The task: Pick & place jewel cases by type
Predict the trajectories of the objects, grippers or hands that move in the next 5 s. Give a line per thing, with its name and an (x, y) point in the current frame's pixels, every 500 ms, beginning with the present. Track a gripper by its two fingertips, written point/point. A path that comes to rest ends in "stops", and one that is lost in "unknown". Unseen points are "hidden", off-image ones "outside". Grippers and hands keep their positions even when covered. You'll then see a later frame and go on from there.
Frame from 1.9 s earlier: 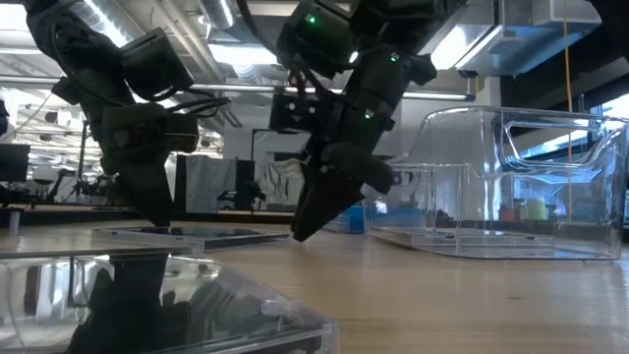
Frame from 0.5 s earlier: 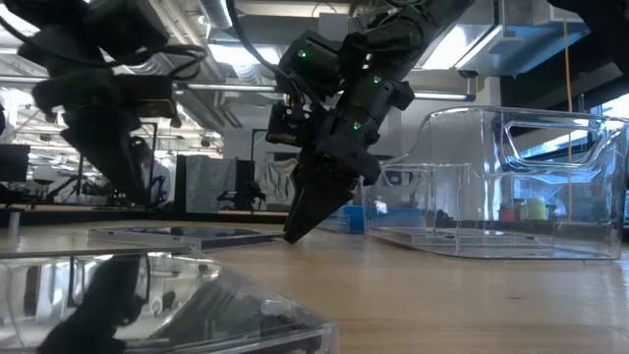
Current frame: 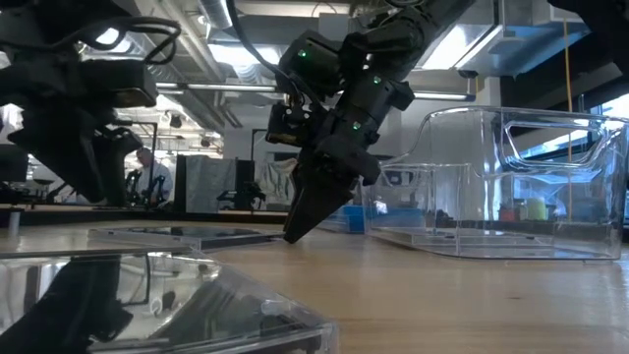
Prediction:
robot's left gripper: (122, 206)/(101, 204) (106, 233)/(79, 235) (118, 242)/(91, 249) (137, 233)/(110, 243) (138, 233)/(110, 243) (128, 237)/(99, 246) (128, 238)/(107, 242) (126, 239)/(108, 241) (121, 241)/(101, 242) (122, 241)/(98, 242) (124, 232)/(94, 231)

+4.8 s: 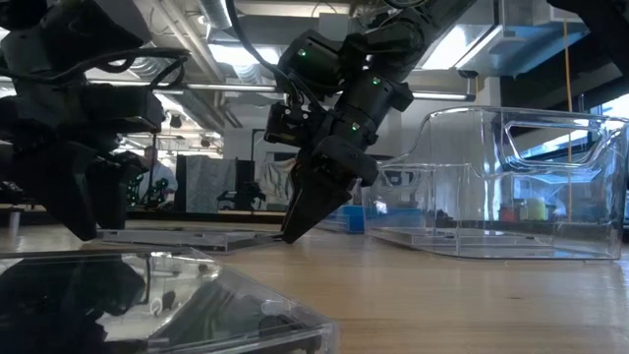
clear and black jewel case: (192, 239) (189, 237) (187, 234) (191, 216) (208, 187) (212, 179) (204, 183) (207, 175) (220, 161) (238, 142) (292, 97)
robot's left gripper: (124, 238)/(98, 239) (137, 225)/(107, 228) (142, 223)/(107, 234) (167, 196)/(139, 214) (201, 126)/(187, 149) (205, 125)/(192, 148) (209, 121)/(190, 150) (203, 129)/(187, 152) (196, 137)/(190, 145) (196, 138)/(192, 142) (245, 78)/(243, 82)
robot's right gripper: (284, 240)/(281, 238) (285, 240)/(282, 239) (288, 242)/(285, 240) (290, 243)/(288, 240) (284, 241)/(282, 237) (284, 241)/(283, 238) (283, 240)/(281, 237) (283, 240)/(282, 237) (284, 238)/(283, 235) (296, 153)/(298, 149) (368, 61)/(373, 62)

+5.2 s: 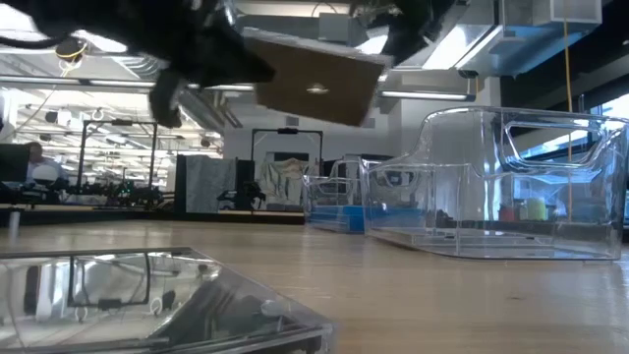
clear and black jewel case: (316, 78) (362, 107) (408, 136) (454, 165) (456, 175) (458, 184) (458, 184) (447, 193) (455, 208) (464, 223) (467, 229)
robot's left gripper: (274, 72)/(273, 76) (369, 110)/(368, 114) (405, 141)/(405, 145) (406, 152)/(406, 157) (410, 146)/(410, 158) (402, 140)/(402, 160) (398, 129)/(396, 142) (376, 147)/(371, 154) (374, 151)/(371, 155) (317, 149)/(303, 151) (216, 138)/(178, 124)
robot's right gripper: (377, 71)/(381, 72) (392, 93)/(399, 91) (393, 95)/(398, 93) (393, 96)/(399, 94) (393, 96)/(399, 94) (393, 97)/(399, 95) (394, 97)/(400, 95) (394, 97)/(400, 95) (393, 97)/(399, 95) (377, 87)/(382, 88) (330, 87)/(331, 89)

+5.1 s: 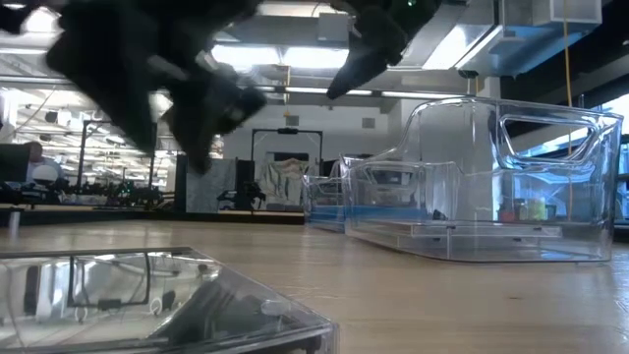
clear and black jewel case: (467, 229) (467, 229) (467, 229) (467, 229) (467, 229) (466, 229) (465, 231) (472, 232) (474, 232) (478, 232) (482, 232)
clear and black jewel case: (138, 309) (147, 311) (201, 279) (206, 255) (175, 246) stops
clear plastic bin: (487, 184) (487, 184) (487, 184) (487, 184) (487, 184) (486, 183) (488, 180) (496, 180) (498, 180) (503, 180) (506, 180)
robot's left gripper: (204, 172)/(160, 159) (165, 269)/(111, 264) (212, 266)/(185, 266) (210, 241)/(193, 241) (189, 210)/(173, 212) (187, 167)/(171, 165) (150, 194)/(130, 195) (137, 199)/(118, 200) (136, 166)/(117, 163) (140, 163)/(119, 159) (145, 164)/(119, 160)
robot's right gripper: (329, 95)/(331, 96) (337, 104)/(338, 104) (348, 110)/(350, 107) (350, 112)/(352, 108) (321, 88)/(323, 87) (310, 82)/(305, 88) (294, 181)/(287, 180) (259, 114)/(259, 120) (249, 188)/(249, 191) (300, 227)/(295, 227) (300, 239)/(294, 238)

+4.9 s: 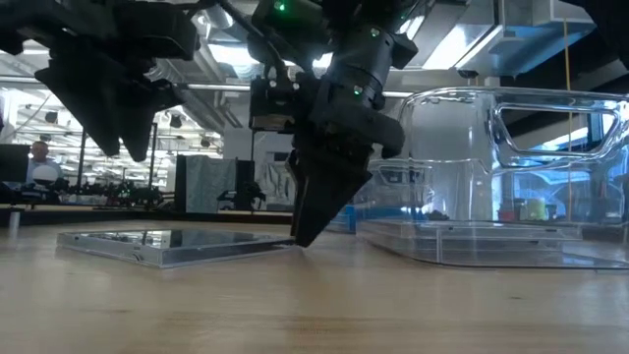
clear and black jewel case: (175, 246) (175, 246) (175, 246) (179, 246) (183, 246) (188, 245) (194, 244) (200, 242) (205, 232) (211, 215) (222, 180)
clear plastic bin: (506, 180) (506, 180) (506, 180) (508, 180) (509, 180) (512, 180) (518, 181) (523, 181) stops
robot's left gripper: (141, 163)/(117, 158) (119, 194)/(65, 188) (95, 242)/(45, 254) (126, 252)/(77, 265) (122, 252)/(79, 264) (117, 254)/(74, 265) (131, 245)/(82, 256) (137, 231)/(96, 243) (151, 218)/(113, 234) (171, 189)/(141, 210) (203, 132)/(186, 158)
robot's right gripper: (302, 237)/(297, 236) (301, 246)/(296, 245) (300, 247)/(295, 245) (302, 248)/(297, 246) (303, 248)/(297, 247) (316, 253)/(307, 249) (319, 253)/(309, 249) (322, 254)/(312, 249) (320, 254)/(311, 249) (321, 254)/(312, 249) (314, 252)/(306, 247)

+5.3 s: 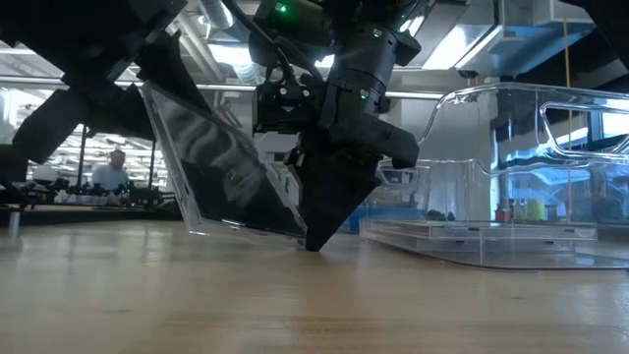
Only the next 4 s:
clear and black jewel case: (224, 169) (217, 173) (214, 173) (216, 164) (222, 156) (235, 154) (249, 151) (281, 117) (313, 75)
robot's left gripper: (212, 119)/(198, 145) (223, 110)/(207, 139) (221, 116)/(211, 135) (221, 124)/(208, 142) (218, 127)/(209, 139) (213, 126)/(205, 136) (195, 129)/(192, 133) (205, 94)/(202, 100) (247, 64)/(245, 69)
robot's right gripper: (313, 252)/(305, 247) (314, 252)/(305, 247) (313, 252)/(305, 247) (313, 252)/(304, 247) (313, 252)/(304, 247) (306, 244)/(298, 239) (256, 150)/(257, 147) (330, 3)/(335, 4) outside

